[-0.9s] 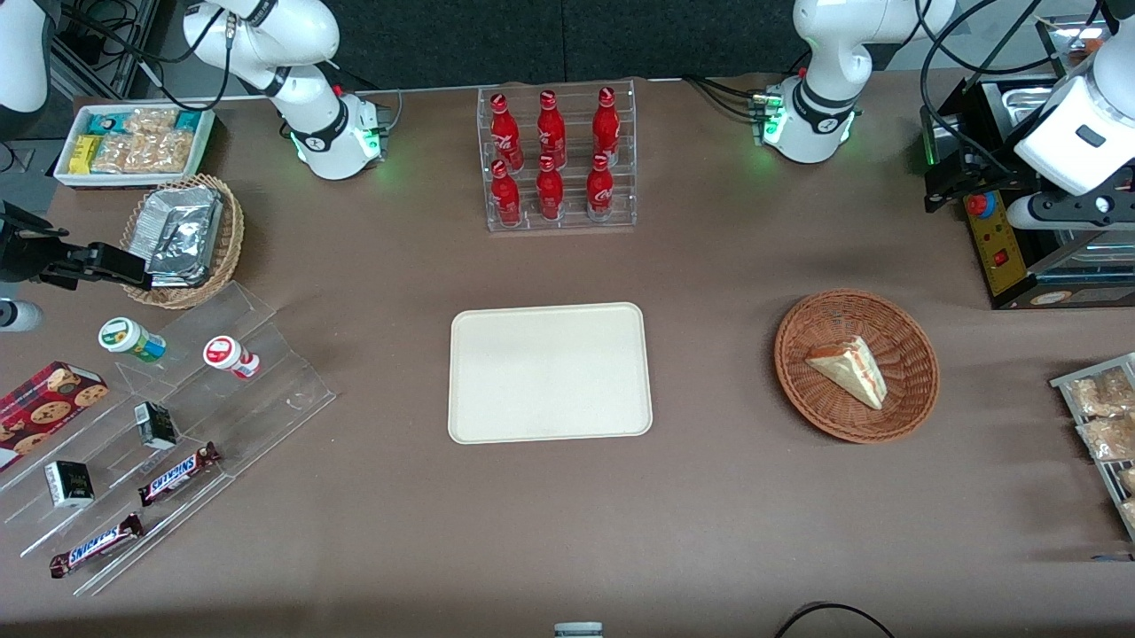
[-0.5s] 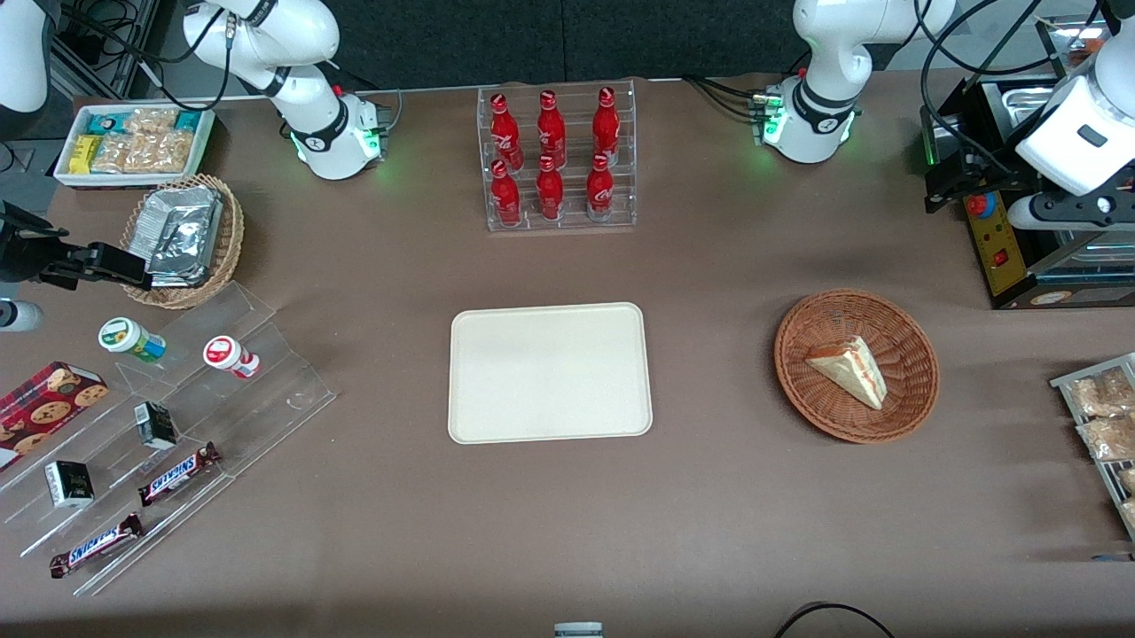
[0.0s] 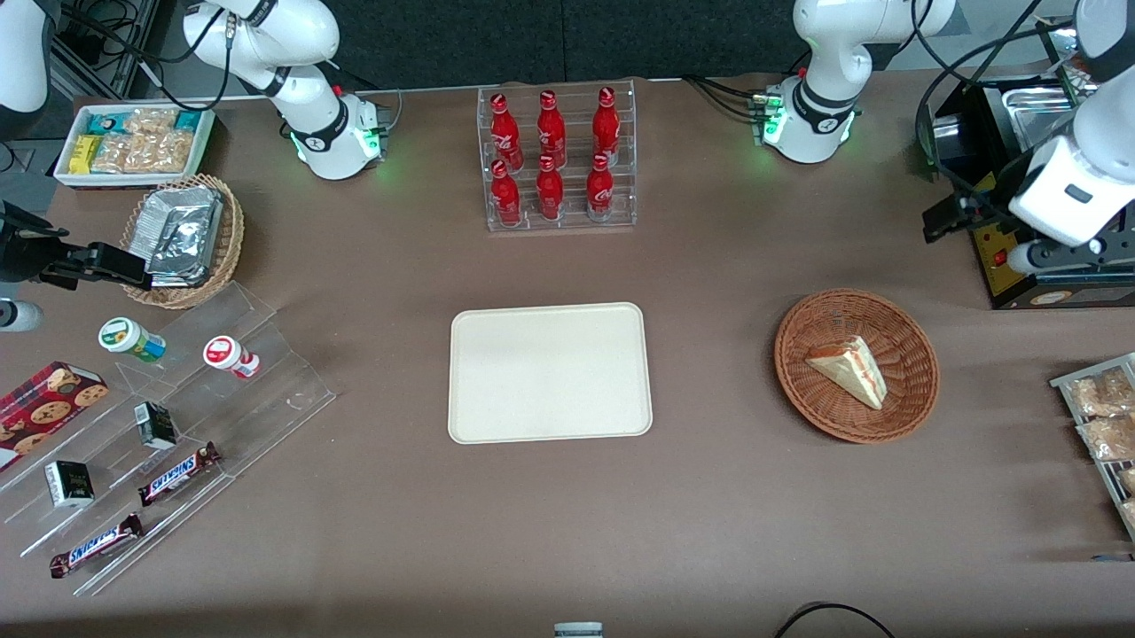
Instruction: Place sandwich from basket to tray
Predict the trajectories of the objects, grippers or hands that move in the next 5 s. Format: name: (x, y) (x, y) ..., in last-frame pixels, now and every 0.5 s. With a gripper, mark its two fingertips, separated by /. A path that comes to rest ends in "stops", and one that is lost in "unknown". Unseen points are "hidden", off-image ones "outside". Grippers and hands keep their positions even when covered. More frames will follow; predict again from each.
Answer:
triangular sandwich: (851, 370) (851, 370) (851, 370) (851, 370) (851, 370) (852, 371) (853, 374) (853, 369) (825, 354) (742, 358) (660, 366)
gripper: (929, 236)/(999, 227) (920, 295)/(968, 261) (889, 336)/(915, 295) (874, 357)/(895, 315) (857, 366)/(876, 326) (844, 364)/(864, 325) (842, 362)/(854, 338) (847, 356)/(852, 346) (819, 330)/(825, 324) (737, 319)/(744, 314) (641, 338)/(648, 335)

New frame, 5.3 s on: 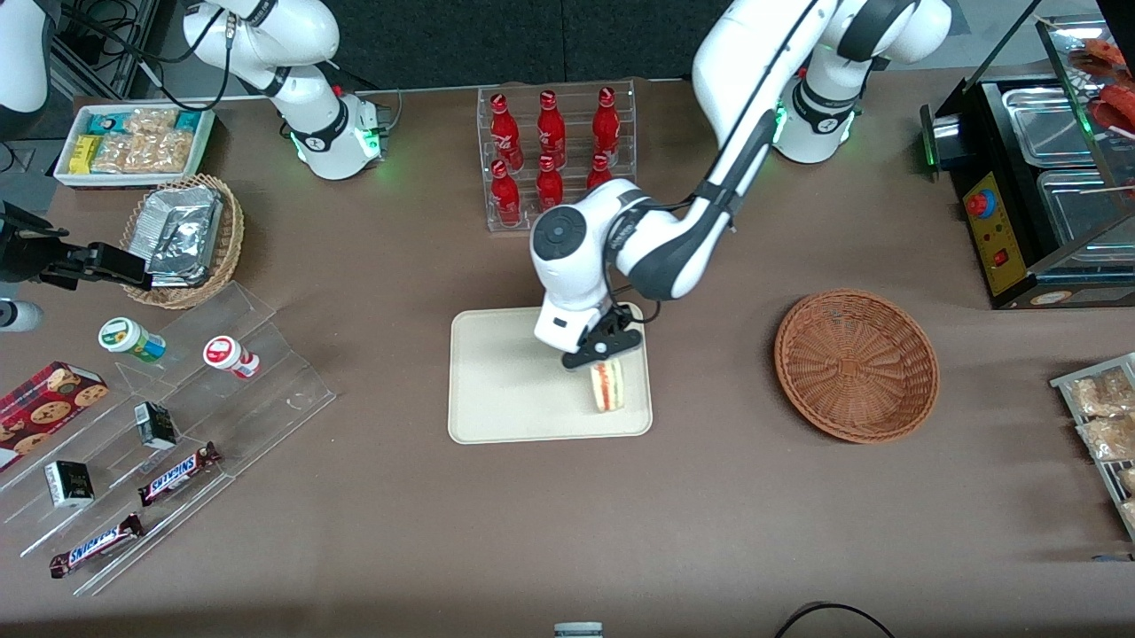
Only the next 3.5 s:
triangular sandwich: (607, 376) (579, 373) stops
gripper: (599, 348)/(606, 345) (574, 347)/(581, 345) (565, 346)/(576, 344) (544, 351)/(589, 341) (594, 344)/(650, 322) (743, 320)/(806, 293) (892, 255)/(963, 236) (945, 217)/(1018, 205)

